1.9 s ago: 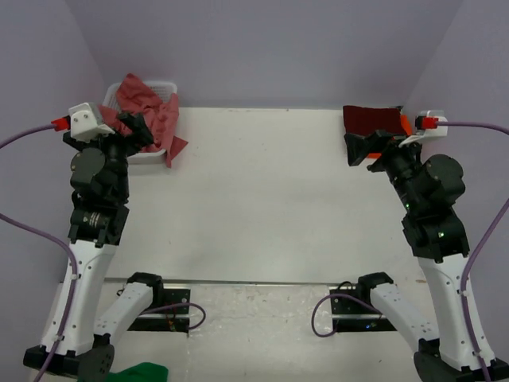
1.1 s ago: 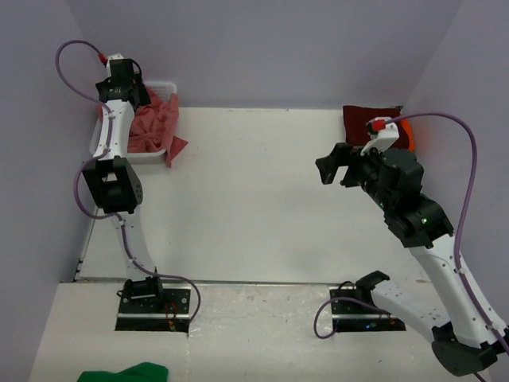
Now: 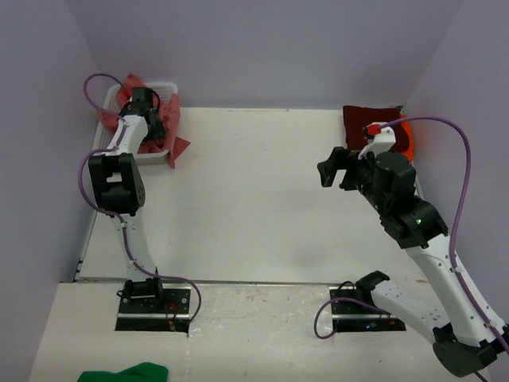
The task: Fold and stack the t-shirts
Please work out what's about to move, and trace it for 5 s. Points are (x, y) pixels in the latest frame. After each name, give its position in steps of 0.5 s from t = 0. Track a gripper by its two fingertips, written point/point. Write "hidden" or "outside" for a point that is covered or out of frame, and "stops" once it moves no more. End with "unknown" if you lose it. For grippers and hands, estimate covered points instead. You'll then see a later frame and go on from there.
salmon pink t-shirt: (146, 122) (146, 121) (151, 116) (175, 83) (206, 169) (221, 219) stops
robot's left gripper: (143, 143)/(158, 138) (151, 144)/(151, 144) (136, 97)/(136, 97) outside (155, 23)/(155, 23) (229, 136)/(233, 136) (192, 96)/(208, 93) (189, 174)/(194, 173) (183, 177)/(189, 176) (181, 170)/(187, 168) (179, 167)/(186, 164)
robot's right gripper: (319, 164)/(350, 162) (318, 165)/(348, 163) (312, 168)/(341, 166) (307, 172)/(335, 171) (301, 174)/(330, 174) (285, 190)/(314, 186) (258, 248)/(284, 237) (235, 272)/(254, 261) (205, 279)/(219, 267) (196, 281)/(208, 269) (204, 264)/(204, 264)

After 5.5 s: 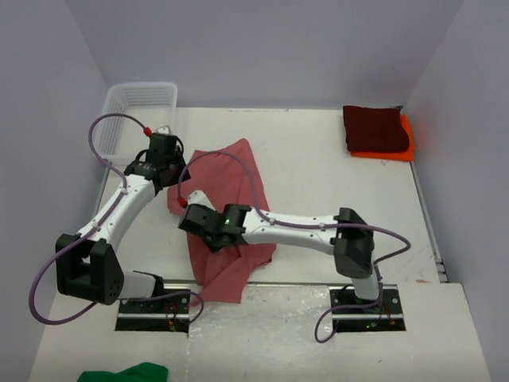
salmon pink t-shirt: (225, 218) (236, 209) (242, 205) (249, 204) (258, 203) (267, 203) (267, 203) (267, 204) (267, 207) stops
robot's left gripper: (179, 178)/(187, 175) (192, 183)/(202, 181) (206, 199)/(211, 199) (218, 197)/(220, 197) (223, 199)/(225, 199) (237, 220)/(239, 220) (225, 236)/(227, 236) (228, 237)/(233, 237) (237, 267)/(238, 268) (240, 272)/(240, 272) (236, 275)/(243, 276)
robot's right gripper: (216, 238)/(216, 238) (272, 161)/(272, 161) (291, 163)/(291, 163) (321, 174)/(321, 174) (322, 178)/(337, 180) (301, 176)/(323, 177) (283, 211)/(304, 209) (279, 210)/(299, 207) (278, 212)/(298, 210) (276, 215)/(296, 212) (271, 208)/(292, 205)

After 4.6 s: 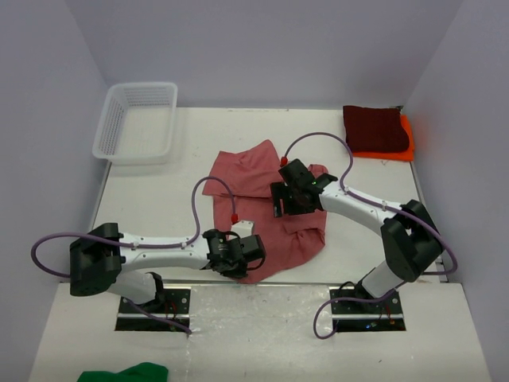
robot's right gripper: (276, 215)/(296, 212) (271, 208)/(292, 205) (271, 209)/(292, 206) (272, 209)/(292, 206) (265, 196)/(283, 193) (281, 198)/(292, 196) (282, 206)/(297, 203) (290, 204)/(293, 204) (295, 194)/(297, 194) (285, 211)/(296, 209) (288, 208)/(290, 208)

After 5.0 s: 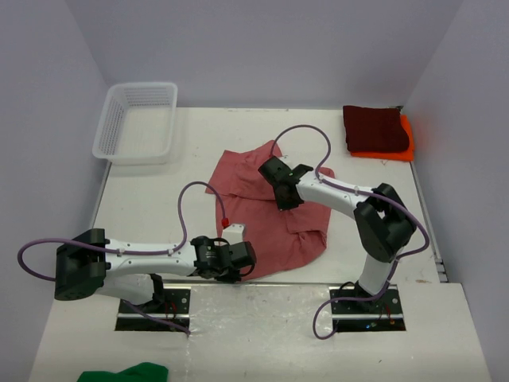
salmon pink t-shirt: (268, 210) (265, 209) (266, 210) (267, 211) (267, 211) (267, 211) (267, 211) (267, 211) (265, 208) (272, 180) (259, 162)
robot's left gripper: (235, 276)/(235, 276) (234, 276)/(234, 276) (235, 277)/(235, 277) (235, 277)/(235, 277) (235, 273)/(235, 273) (234, 273)/(234, 273) (234, 275)/(234, 275) (233, 276)/(233, 276) (235, 268)/(235, 268) (219, 174)/(219, 174) (156, 125)/(156, 125)
robot's right gripper: (289, 207)/(289, 207) (291, 186)/(291, 186) (305, 227)/(305, 227) (296, 236)/(304, 234) (272, 227)/(281, 224) (273, 230)/(281, 227) (281, 227)/(287, 225) (285, 226)/(285, 226) (284, 186)/(284, 186) (348, 133)/(348, 133) (396, 104)/(396, 104)

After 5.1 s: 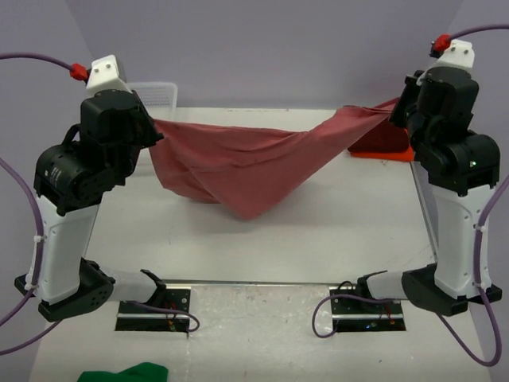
salmon pink t-shirt: (254, 158) (302, 148) (309, 170) (291, 193) (285, 163) (275, 76) (297, 106) (267, 160) (269, 121) (264, 63) (286, 118)
robot's left gripper: (150, 119)/(150, 119) (122, 82)/(122, 82) (88, 72)/(88, 72) (102, 73)/(102, 73) (174, 37)/(174, 37) (135, 11)/(135, 11) (88, 30)/(88, 30) (142, 13)/(142, 13) (140, 37)/(140, 37) (117, 25)/(117, 25) (75, 13)/(75, 13)
robot's right gripper: (404, 100)/(404, 100) (506, 77)/(506, 77) outside (499, 90)/(499, 90) outside outside outside outside outside outside outside

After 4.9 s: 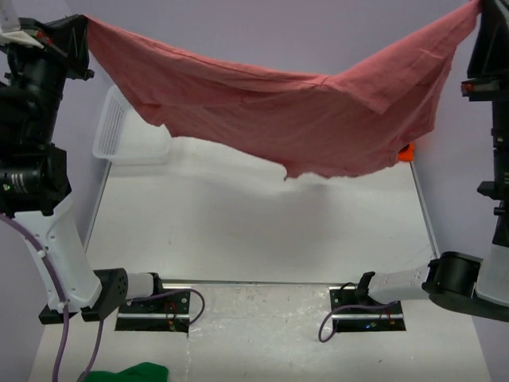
salmon pink t-shirt: (293, 105) (261, 164) (258, 198) (271, 187) (271, 179) (266, 155) (294, 168) (287, 128) (272, 75) (262, 77) (272, 160)
robot's left gripper: (82, 14)/(82, 14) (133, 40)/(133, 40) (188, 122)/(188, 122) (201, 127)/(201, 127) (193, 110)/(193, 110) (167, 58)/(167, 58) (147, 38)/(147, 38) (172, 13)/(172, 13) (135, 3)/(135, 3) (171, 60)/(171, 60) (190, 183)/(190, 183)
robot's right gripper: outside outside (335, 75)/(335, 75) (337, 82)/(337, 82) (338, 81)/(338, 81) (349, 38)/(349, 38) (488, 46)/(488, 46) outside outside (346, 47)/(346, 47) (334, 193)/(334, 193)

